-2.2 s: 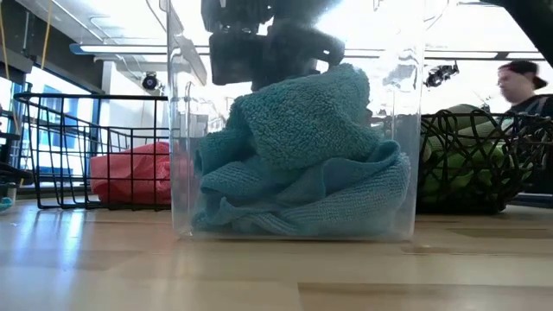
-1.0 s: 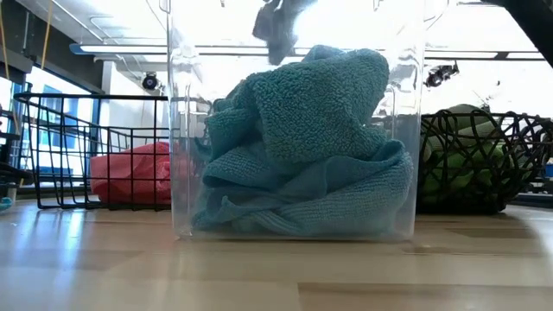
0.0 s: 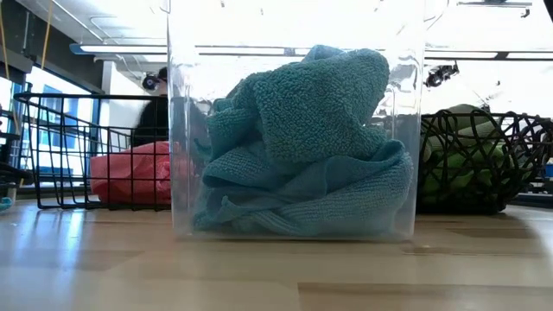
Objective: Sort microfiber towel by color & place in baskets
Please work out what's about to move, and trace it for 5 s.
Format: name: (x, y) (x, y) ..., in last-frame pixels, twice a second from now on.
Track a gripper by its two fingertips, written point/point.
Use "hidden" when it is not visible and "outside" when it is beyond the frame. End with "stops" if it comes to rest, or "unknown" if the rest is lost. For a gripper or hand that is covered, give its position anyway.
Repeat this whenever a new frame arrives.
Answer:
robot's right gripper: outside outside outside/(357, 6) outside outside outside outside outside outside outside outside

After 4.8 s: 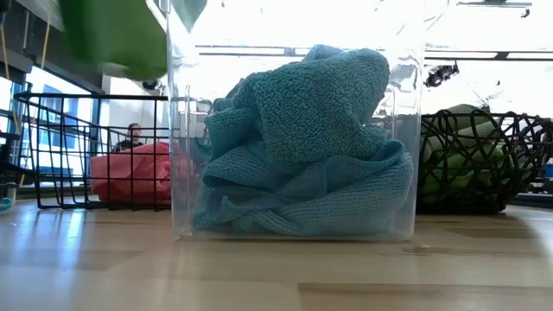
green microfiber towel: (126, 29) (158, 16) (236, 21) (241, 32) (257, 33) (255, 31) (262, 31) (293, 29) (386, 28) (447, 61) (455, 97)
robot's right gripper: outside outside outside outside outside outside outside outside outside outside (396, 71)/(396, 71)

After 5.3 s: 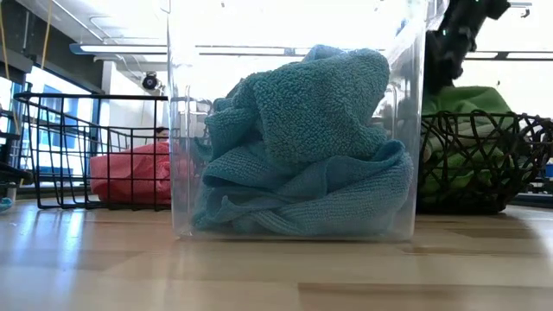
green microfiber towel: (460, 119) (471, 149) (472, 150) (474, 148) (477, 142) stops
robot's right gripper: (406, 120)/(406, 120) (418, 173)/(419, 173) (420, 193)/(421, 193) (408, 183)/(428, 194) (406, 147)/(424, 157) (392, 88)/(405, 98) outside/(356, 23) outside outside outside outside

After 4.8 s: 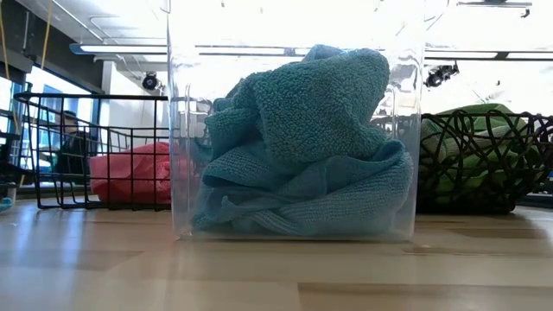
teal microfiber towel: (3, 204) (3, 204) (3, 204) (3, 203) (3, 202) (3, 123) (57, 12) (225, 4) hidden hidden hidden

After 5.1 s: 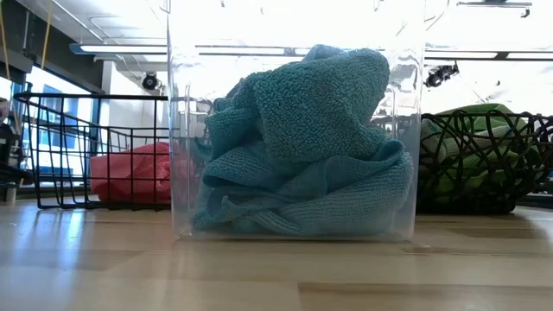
teal microfiber towel: (302, 107) (302, 107) (297, 115) (278, 131) (260, 138) (255, 139) (251, 140) stops
teal microfiber towel: hidden (289, 3) (309, 27) (290, 64) (275, 73) (271, 70) (267, 67) stops
clear plastic bin: (296, 116) (296, 116) (291, 114) (270, 112) (249, 113) (244, 115) (239, 117) stops
black wire grid basket: (116, 151) (116, 151) (112, 151) (97, 152) (84, 152) stops
robot's left gripper: outside outside outside (247, 125)/(247, 125) (249, 135)/(249, 133) (233, 120)/(231, 96) (220, 60)/(210, 31) outside outside stops

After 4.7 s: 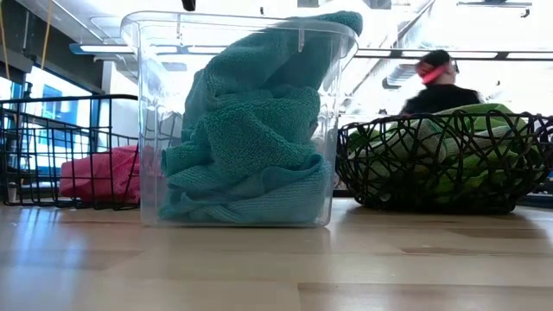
pink microfiber towel: hidden hidden hidden hidden hidden hidden (455, 36) (410, 29) (354, 20) (298, 10) (290, 8)

